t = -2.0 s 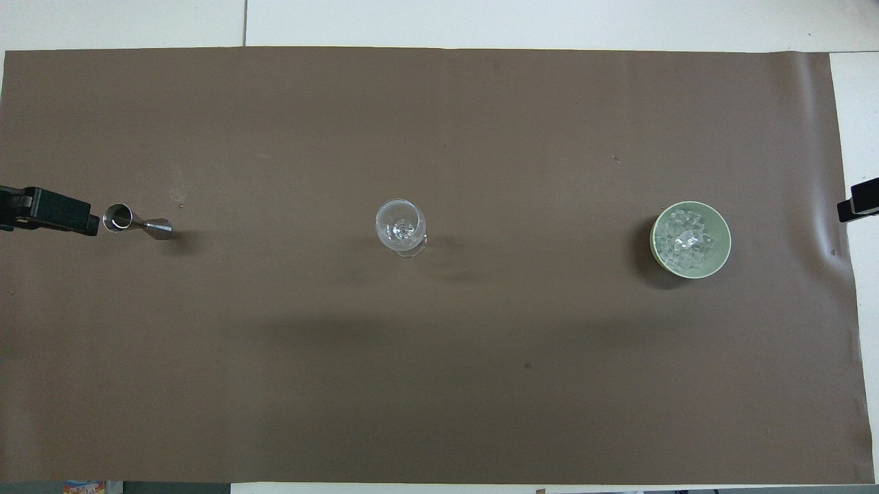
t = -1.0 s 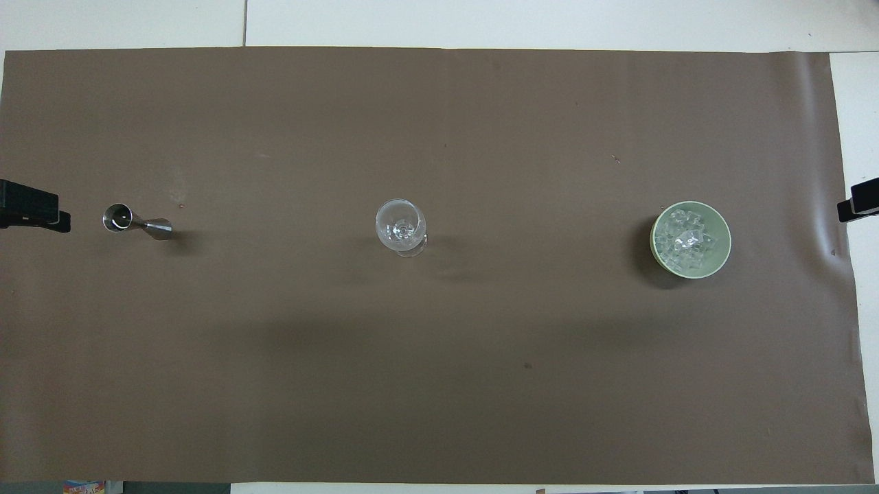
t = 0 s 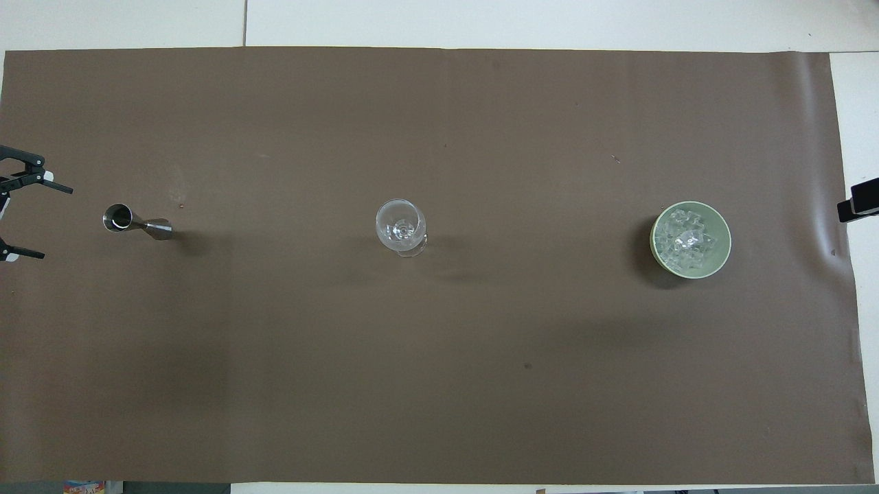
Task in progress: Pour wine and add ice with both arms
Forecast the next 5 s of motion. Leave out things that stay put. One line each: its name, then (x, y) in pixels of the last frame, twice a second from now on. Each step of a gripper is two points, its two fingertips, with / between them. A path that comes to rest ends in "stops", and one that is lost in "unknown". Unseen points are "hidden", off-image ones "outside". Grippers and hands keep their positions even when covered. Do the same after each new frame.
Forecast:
steel jigger: (137, 222) (137, 222) (137, 222) (137, 222) (137, 222) (137, 222) (137, 221) (134, 219) (120, 206) (158, 192) (217, 176)
robot's left gripper: (64, 192)/(39, 252) (42, 190)/(40, 245) (76, 219)/(83, 264) (101, 215)/(119, 258) (122, 207)/(142, 248) (134, 209)/(147, 236) (135, 204)/(152, 236) (142, 212)/(147, 222) (127, 200)/(133, 210) (161, 186)/(167, 198) (224, 169)/(230, 182)

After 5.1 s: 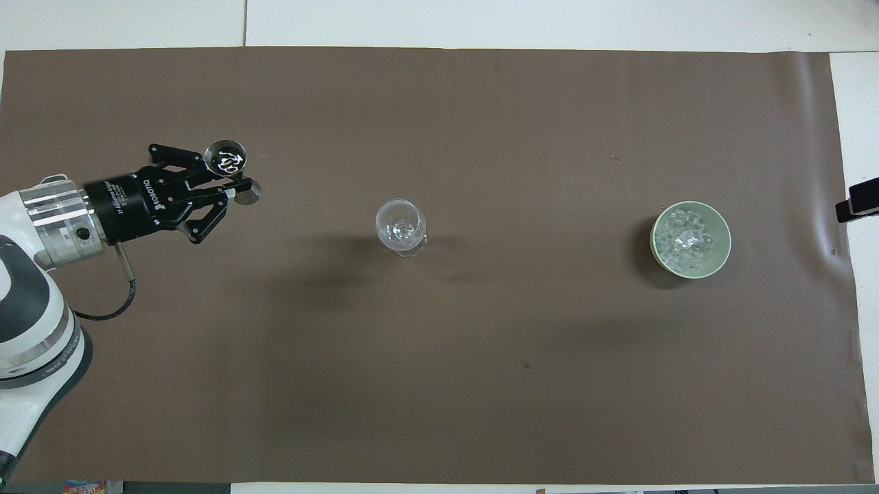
steel jigger: (235, 172) (286, 174) (323, 183) (339, 197) (356, 203) (365, 206) (365, 209) (364, 209) (359, 203) (356, 193) (352, 188)
robot's left gripper: (240, 166)/(247, 178) (288, 166)/(296, 179) (323, 179)/(329, 193) (340, 190)/(344, 204) (354, 190)/(357, 203) (359, 190)/(361, 203) (360, 191)/(360, 204) (358, 192)/(356, 204) (355, 189)/(351, 201) (354, 179)/(350, 191) (348, 176)/(343, 187)

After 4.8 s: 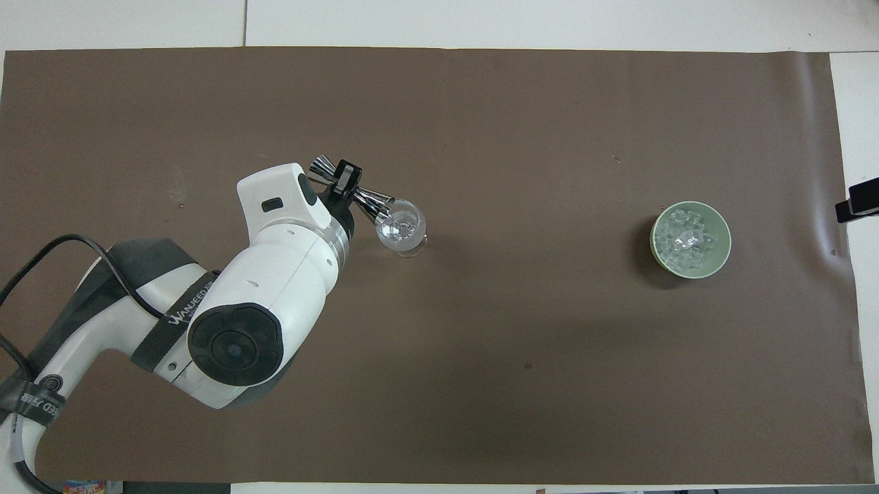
steel jigger: (352, 188) (353, 188) (353, 187) (351, 193) (341, 190) (286, 162) (206, 165) (142, 172) (118, 183) (129, 192) (129, 206)
robot's left gripper: (351, 177)/(346, 188) (351, 179)/(345, 190) (350, 175)/(344, 187) (349, 183)/(345, 196) (330, 178)/(330, 192) (281, 155)/(285, 169) (206, 157)/(211, 170) (144, 163)/(150, 174) (125, 175)/(132, 185) (135, 185)/(143, 193) (134, 198)/(141, 205)
robot's right gripper: outside/(848, 209) outside/(848, 209) outside/(846, 211) outside/(844, 212) outside/(836, 219) (814, 206)/(744, 215) (760, 213)/(707, 238) (721, 215)/(679, 243) (709, 218)/(674, 241) (703, 224)/(675, 242) (695, 230)/(678, 240)

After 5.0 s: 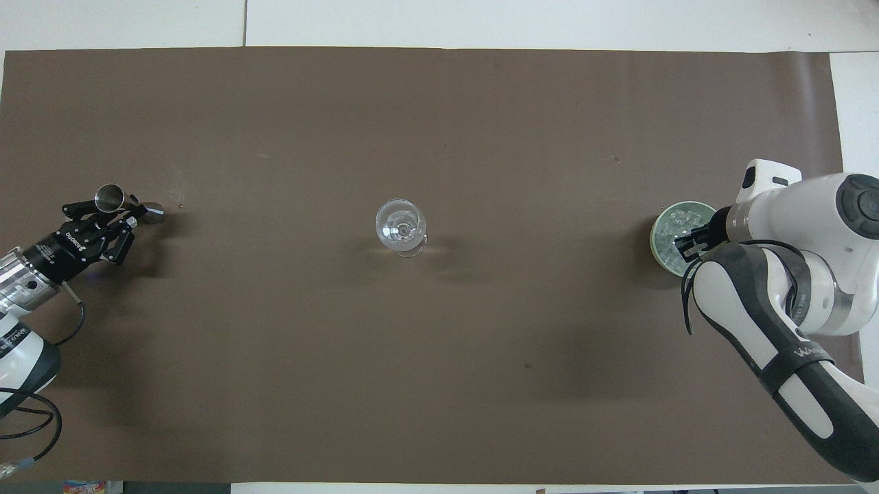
clear ice cube: (680, 246) (680, 243) (665, 227) (609, 203) (454, 207) hidden hidden hidden hidden hidden (402, 226)
robot's left gripper: (134, 198)/(141, 205) (104, 193)/(137, 224) (71, 213)/(105, 251) (36, 189)/(49, 244) (74, 137)/(53, 191) (118, 129)/(61, 161) (100, 162)/(23, 172) (91, 207)/(15, 216) (90, 222)/(13, 230) (89, 222)/(10, 228) (87, 219)/(9, 221)
robot's right gripper: (695, 230)/(678, 240) (688, 233)/(679, 239) (684, 217)/(673, 223) (637, 200)/(623, 204) (503, 205)/(487, 206) (409, 215)/(393, 215) (403, 215)/(388, 216) (403, 214)/(389, 214) (409, 212)/(385, 212) (419, 205)/(390, 206) (510, 181)/(463, 182)

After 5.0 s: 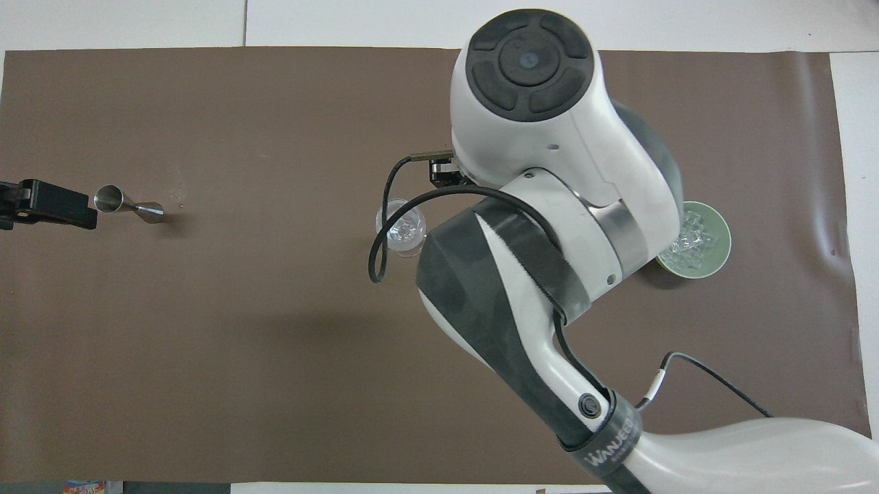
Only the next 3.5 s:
robot's right gripper: (510, 181)/(463, 182) (666, 155)/(586, 161) (852, 156)/(761, 164) outside/(830, 209) outside/(803, 236) outside/(810, 233) (877, 220)/(800, 226) (868, 218)/(791, 225)

